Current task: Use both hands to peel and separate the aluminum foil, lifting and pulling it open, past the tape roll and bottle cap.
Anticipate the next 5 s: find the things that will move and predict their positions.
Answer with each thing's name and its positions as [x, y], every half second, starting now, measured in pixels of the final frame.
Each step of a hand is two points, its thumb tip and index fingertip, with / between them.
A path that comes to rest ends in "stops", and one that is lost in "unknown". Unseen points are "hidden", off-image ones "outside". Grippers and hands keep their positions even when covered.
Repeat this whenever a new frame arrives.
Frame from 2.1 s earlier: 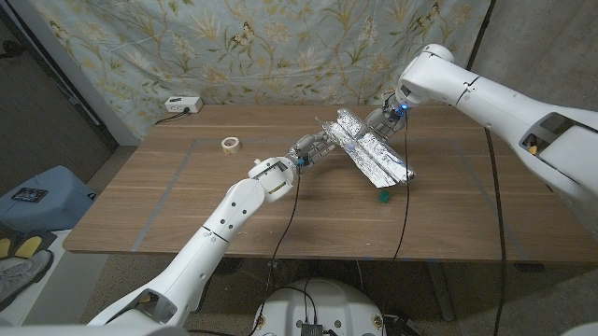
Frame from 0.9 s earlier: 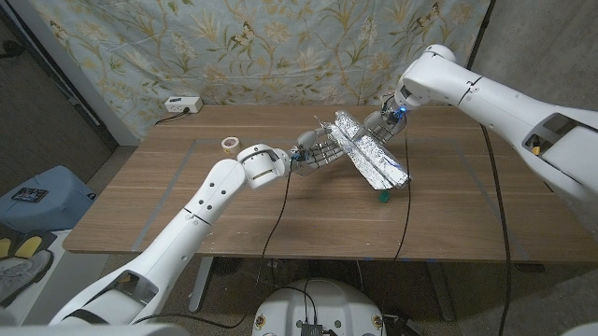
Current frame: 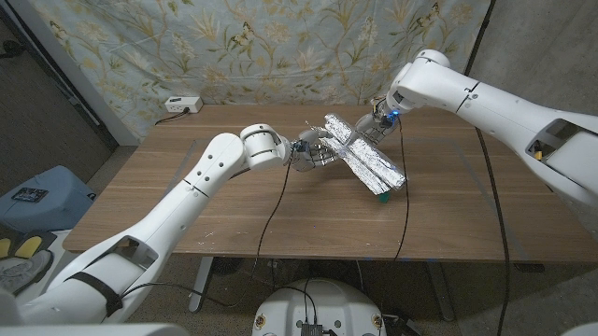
right robot hand: [347, 146]/[359, 147] [346, 146]/[359, 147] [346, 147]/[359, 147] [347, 145]/[359, 147] [353, 143]/[364, 147] [358, 141]/[369, 149] [363, 140]/[372, 151] [366, 140]/[375, 153] stops

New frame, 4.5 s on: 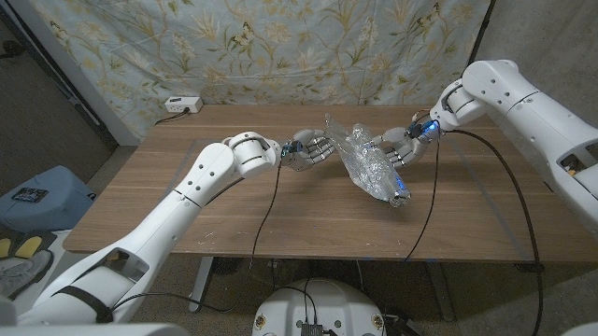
aluminum foil roll: [369, 162] [366, 160] [363, 158] [361, 157] [361, 156] [360, 158] [358, 160] [357, 157] [354, 152] [354, 148] [356, 144]
left robot hand: [325, 133]/[335, 138] [324, 134]/[334, 138] [322, 134]/[333, 137] [321, 135]/[331, 138] [321, 135]/[331, 139] [319, 133]/[328, 137] [314, 127]/[321, 134] [311, 124]/[318, 130] [308, 121]/[316, 125] [305, 118]/[314, 121] [302, 115]/[312, 117]
right robot hand: [372, 142]/[379, 157] [371, 139]/[378, 155] [370, 137]/[376, 154] [370, 135]/[376, 153] [371, 133]/[377, 151] [373, 136]/[379, 153] [373, 136]/[379, 154] [372, 136]/[379, 152] [371, 133]/[377, 149] [370, 129]/[376, 146] [366, 123]/[374, 142]

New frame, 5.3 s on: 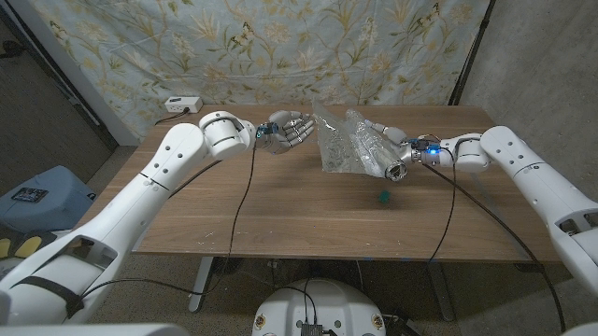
left robot hand: [301, 115]/[311, 116] [302, 113]/[312, 115] [310, 105]/[316, 117] [315, 104]/[320, 122] [317, 108]/[325, 128] [319, 110]/[328, 131] [322, 113]/[329, 132] [324, 116]/[328, 133] [325, 118]/[327, 133] [324, 117]/[327, 130] [323, 113]/[328, 127]

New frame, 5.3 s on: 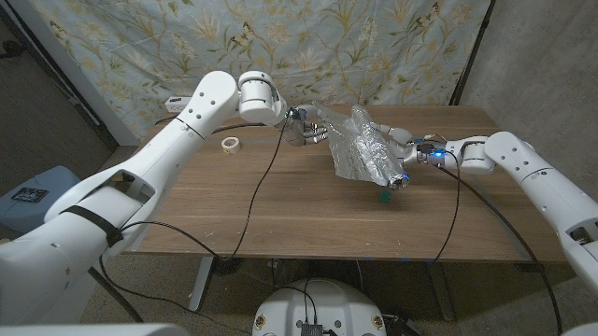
aluminum foil roll: [363, 147] [358, 145] [356, 145] [356, 146] [355, 146] [354, 145] [354, 143] [353, 142] stops
left robot hand: [321, 112]/[329, 126] [319, 110]/[327, 124] [319, 110]/[326, 124] [317, 111]/[326, 124] [315, 110]/[324, 124] [311, 109]/[321, 123] [306, 106]/[317, 120] [302, 103]/[313, 117] [300, 102]/[311, 115] [297, 101]/[307, 112] [295, 101]/[303, 109]

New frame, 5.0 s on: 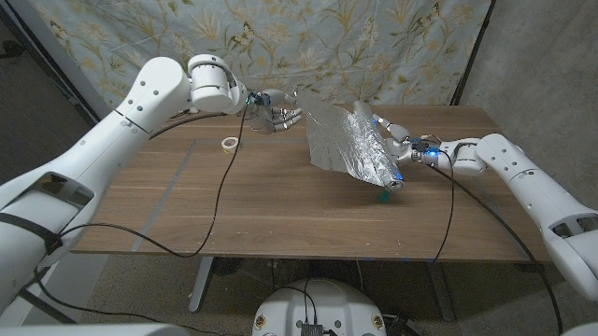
left robot hand: [295, 101]/[303, 109] [286, 96]/[297, 103] [286, 93]/[295, 104] [289, 87]/[298, 108] [297, 90]/[305, 112] [305, 94]/[311, 116] [311, 101]/[313, 119] [317, 109]/[315, 122] stops

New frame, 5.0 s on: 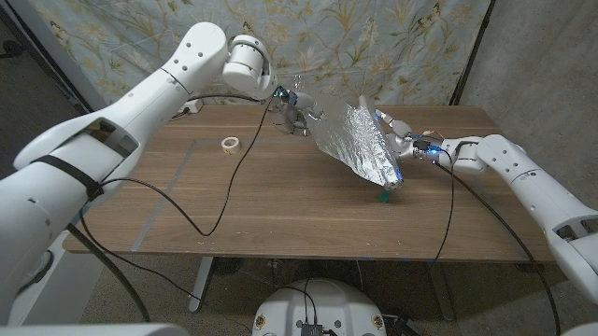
left robot hand: [317, 110]/[312, 119] [312, 109]/[307, 118] [307, 107]/[303, 116] [304, 105]/[300, 116] [302, 103]/[299, 115] [299, 101]/[300, 114] [293, 100]/[296, 114] [287, 99]/[290, 113] stops

